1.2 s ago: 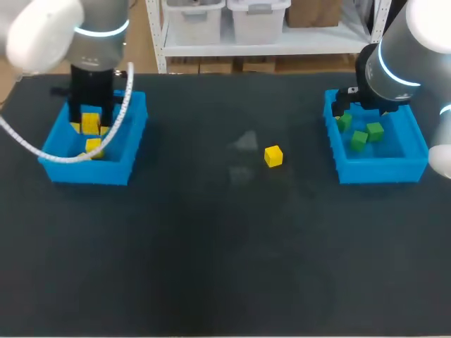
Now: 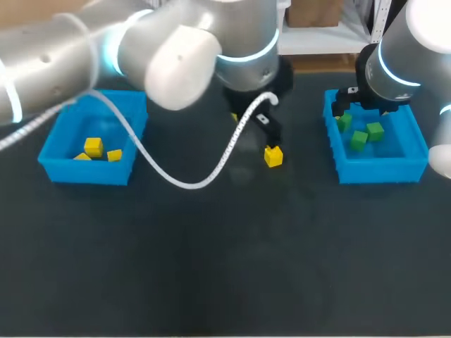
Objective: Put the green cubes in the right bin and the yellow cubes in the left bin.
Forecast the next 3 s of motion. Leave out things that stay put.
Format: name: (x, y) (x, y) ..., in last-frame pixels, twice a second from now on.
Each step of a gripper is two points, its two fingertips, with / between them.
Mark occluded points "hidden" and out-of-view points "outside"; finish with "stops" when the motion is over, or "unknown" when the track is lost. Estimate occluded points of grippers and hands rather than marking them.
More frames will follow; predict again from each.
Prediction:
yellow cube: (273, 156) (273, 156) (273, 156) (271, 154) (253, 124) (159, 81) (102, 106)
robot's left gripper: (240, 120)/(268, 146) (264, 135)/(280, 165) (263, 138)/(280, 166) (261, 144)/(273, 159) (245, 120)/(254, 128) (151, 67)/(164, 73) (84, 106)/(99, 108)

